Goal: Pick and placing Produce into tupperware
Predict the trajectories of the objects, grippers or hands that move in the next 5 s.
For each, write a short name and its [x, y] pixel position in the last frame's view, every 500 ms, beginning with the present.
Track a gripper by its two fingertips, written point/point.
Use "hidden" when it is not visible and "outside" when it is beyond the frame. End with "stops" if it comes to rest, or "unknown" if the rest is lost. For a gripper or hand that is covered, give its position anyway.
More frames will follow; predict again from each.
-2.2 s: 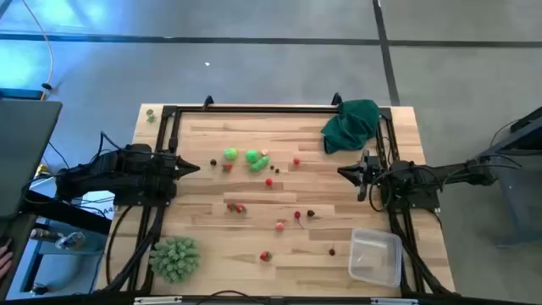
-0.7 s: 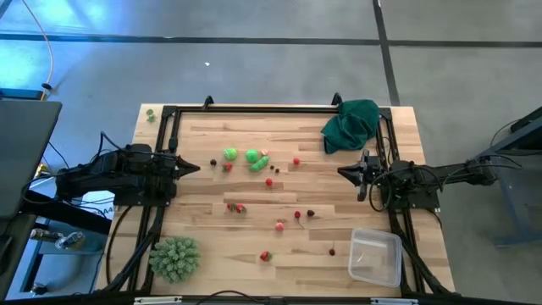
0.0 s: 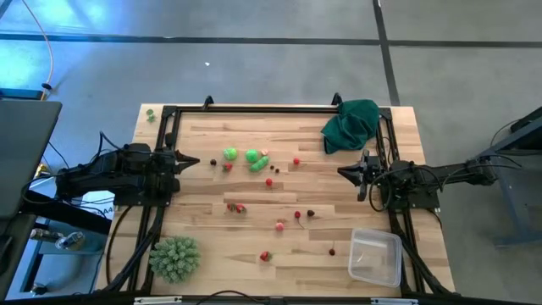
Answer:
clear plastic container: [375, 258] [375, 258] [375, 258] [375, 258] [375, 258] [375, 258] [375, 258] [371, 255] [358, 239] [342, 211] [331, 194]
robot's left gripper: [200, 161]/[200, 161] [201, 153]/[201, 153] [197, 146]/[197, 146] [157, 132]/[157, 132] [224, 165]/[224, 165] [224, 186]/[224, 186] [224, 189]/[224, 189] [228, 191]/[228, 191] stops
robot's right gripper: [337, 170]/[338, 169] [338, 169]/[338, 168] [341, 164]/[341, 164] [381, 139]/[380, 138] [352, 173]/[352, 173] [361, 228]/[362, 227] [368, 252]/[369, 251] [357, 247]/[357, 246] [340, 222]/[341, 221] [330, 192]/[331, 191] [311, 170]/[312, 169]

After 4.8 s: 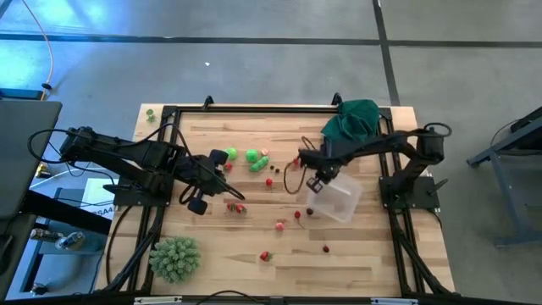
clear plastic container: [335, 196] [326, 192] [318, 188] [309, 187] [299, 190] [291, 192] stops
robot's left gripper: [229, 190]/[229, 190] [230, 189]/[230, 189] [230, 189]/[230, 189] [230, 189]/[230, 189] [230, 189]/[230, 189] [230, 187]/[230, 187] [229, 183]/[229, 183] [215, 164]/[215, 164] [213, 149]/[213, 149] [221, 144]/[221, 144] [229, 148]/[229, 148]
robot's right gripper: [323, 178]/[324, 177] [304, 170]/[305, 170] [300, 186]/[301, 185] [289, 196]/[290, 195] [281, 204]/[281, 203] [273, 200]/[273, 199] [276, 186]/[277, 185] [289, 154]/[290, 153] [317, 147]/[318, 145] [336, 163]/[337, 161] [346, 177]/[346, 175]

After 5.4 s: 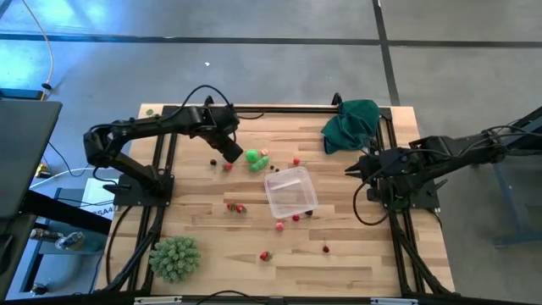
robot's left gripper: [229, 148]/[229, 148] [229, 150]/[229, 150] [228, 153]/[228, 153] [222, 146]/[222, 146] [228, 151]/[228, 151] [231, 152]/[231, 152] [225, 150]/[232, 149] [220, 151]/[235, 151] stops

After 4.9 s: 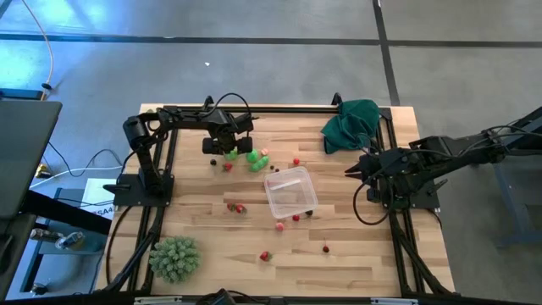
robot's left gripper: [224, 155]/[237, 155] [223, 155]/[236, 154] [225, 152]/[237, 156] [231, 149]/[238, 157] [234, 149]/[238, 159] [241, 151]/[243, 161] [265, 135]/[264, 147] [288, 155]/[282, 169] [291, 182]/[283, 194] [289, 188]/[281, 199] [288, 188]/[280, 199]

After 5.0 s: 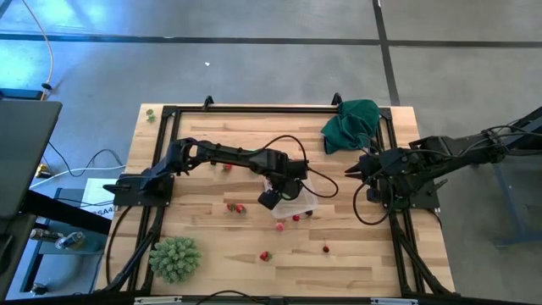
robot's left gripper: [288, 188]/[280, 199] [287, 188]/[279, 199] [287, 186]/[280, 197] [288, 188]/[280, 199] [286, 189]/[278, 199] [285, 187]/[278, 198] [285, 188]/[278, 200] [285, 188]/[277, 201] [284, 186]/[274, 203] [277, 157]/[275, 177] [252, 129]/[266, 141]

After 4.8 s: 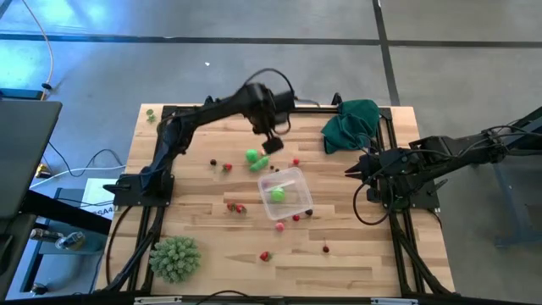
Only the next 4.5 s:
bright green round toy vegetable: [252, 156] [252, 156] [252, 156] [252, 156] [252, 156] [251, 156] [251, 155] [251, 155] [253, 148] [263, 139]
robot's left gripper: [260, 131]/[270, 147] [242, 141]/[259, 149] [243, 146]/[260, 152] [242, 150]/[259, 156] [243, 152]/[260, 159] [243, 152]/[258, 159] [245, 154]/[256, 158] [245, 154]/[256, 158] [246, 149]/[257, 153] [260, 128]/[268, 137]

